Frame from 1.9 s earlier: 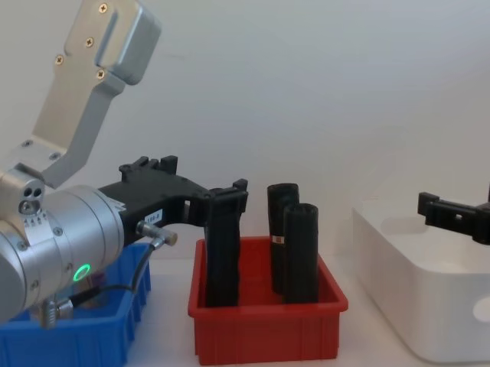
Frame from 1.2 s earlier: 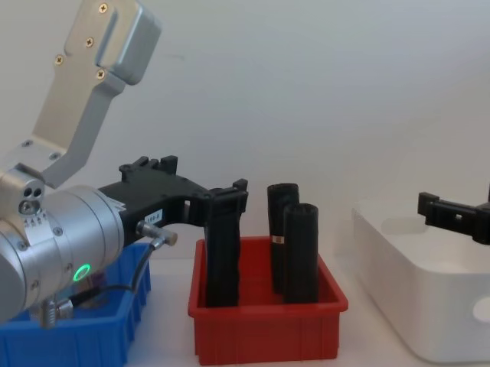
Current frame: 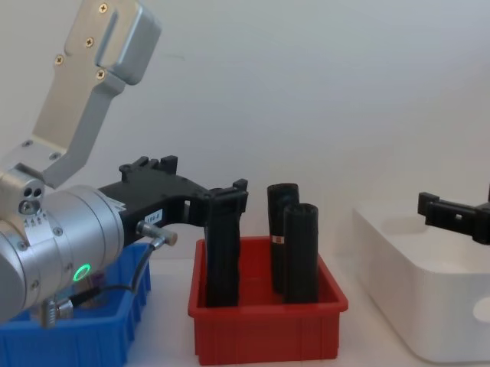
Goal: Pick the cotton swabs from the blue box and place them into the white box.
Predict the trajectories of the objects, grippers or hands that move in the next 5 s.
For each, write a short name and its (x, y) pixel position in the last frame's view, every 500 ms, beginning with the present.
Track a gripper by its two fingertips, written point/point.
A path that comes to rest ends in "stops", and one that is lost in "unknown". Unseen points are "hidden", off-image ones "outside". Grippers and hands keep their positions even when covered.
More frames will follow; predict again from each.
clear swab jar with blue lid: (51, 307) (51, 307) (51, 307) (51, 307) (51, 307) (51, 307) (51, 307) (51, 307) (53, 307) (57, 290) (87, 250)
left gripper: (241, 187)/(170, 164) (232, 196)/(162, 172) (216, 206)/(147, 183) (171, 220)/(103, 204) (125, 234)/(60, 224) (98, 251)/(35, 244) (88, 265)/(28, 261) (87, 277)/(28, 274) (79, 280)/(36, 278) (80, 258)/(43, 256) (110, 216)/(71, 212)

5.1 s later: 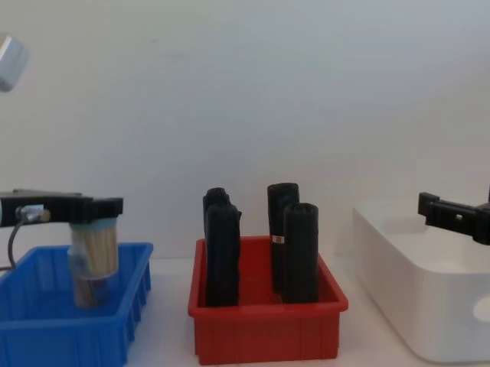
clear swab jar with blue lid: (94, 242) (151, 205) (214, 180) (271, 169) (293, 165) (300, 163) (302, 163) (302, 162) (302, 162) (300, 162) (297, 161)
left gripper: (118, 206)/(78, 203) (174, 168)/(134, 165) (236, 140)/(195, 138) (293, 125)/(252, 125) (316, 118)/(273, 119) (324, 116)/(280, 117) (326, 115)/(282, 116) (327, 115)/(283, 115) (327, 115)/(283, 115) (328, 115)/(281, 116) (331, 115)/(278, 116)
right gripper: (425, 203)/(488, 192) (425, 203)/(488, 192) (425, 203)/(488, 192) (423, 203)/(488, 192) (406, 204)/(475, 190) (363, 204)/(426, 185) (328, 199)/(384, 174) (308, 196)/(362, 170) (293, 194)/(346, 168) (284, 191)/(333, 167) (278, 187)/(322, 169)

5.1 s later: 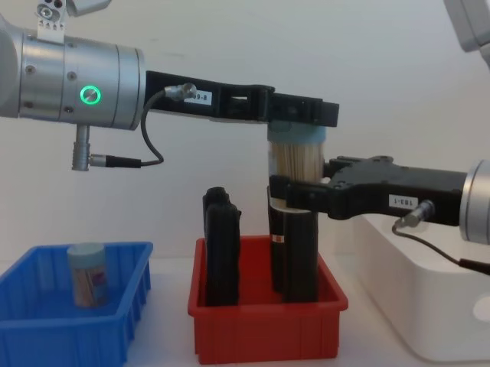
clear swab jar with blue lid: (296, 161) (307, 160) (361, 159) (416, 170) (450, 216) (471, 292) (475, 307) stops
left gripper: (332, 115)/(278, 116) (333, 114)/(279, 117) (333, 114)/(279, 117) (333, 114)/(279, 117) (333, 114)/(279, 117) (333, 114)/(279, 117) (333, 114)/(279, 117) (329, 122)/(274, 124) (323, 133)/(266, 133) (317, 144)/(259, 141) (299, 162)/(239, 151)
right gripper: (276, 187)/(320, 169) (287, 184)/(331, 167) (339, 181)/(383, 168) (393, 189)/(438, 179) (418, 206)/(464, 200) (417, 218)/(467, 211) (414, 213)/(470, 204) (416, 204)/(475, 194) (418, 196)/(479, 185) (421, 187)/(484, 175) (423, 194)/(487, 183)

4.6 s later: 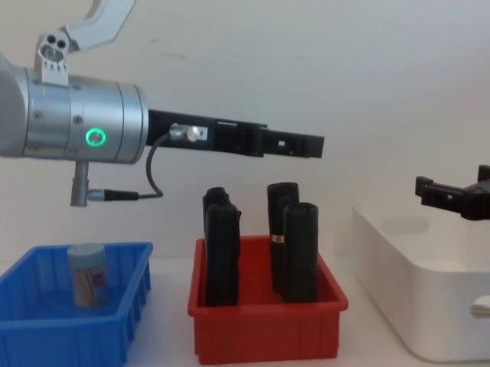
left gripper: (316, 146)/(257, 143) (295, 167)/(235, 153) (273, 181)/(210, 160) (252, 187)/(184, 163) (241, 187)/(170, 164) stops
right gripper: (422, 186)/(485, 174) (424, 196)/(488, 185) (425, 203)/(488, 192) (425, 203)/(488, 192) (425, 203)/(488, 192) (420, 205)/(486, 194) (399, 218)/(464, 204) (367, 224)/(426, 207) (337, 231)/(388, 209) (309, 239)/(358, 215) (289, 237)/(333, 216)

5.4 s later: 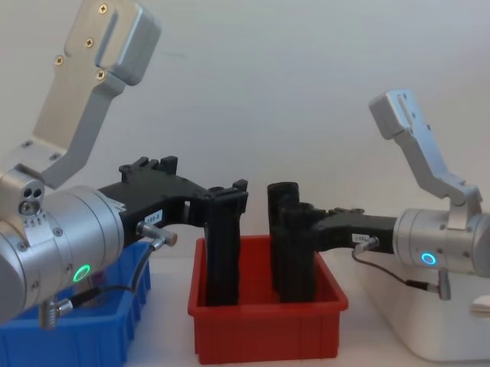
black roll of garbage bags: (297, 262) (298, 262) (294, 262) (304, 225) (314, 188) (346, 165) (407, 169) (442, 194) hidden hidden hidden
right gripper: (275, 235)/(315, 216) (263, 242)/(302, 224) (269, 245)/(298, 231) (282, 202)/(312, 191) (294, 159)/(326, 151) (327, 134)/(359, 128) (387, 137)/(420, 134) (420, 155)/(461, 152) (423, 165)/(471, 161) (419, 165)/(472, 161) (415, 166)/(473, 161)

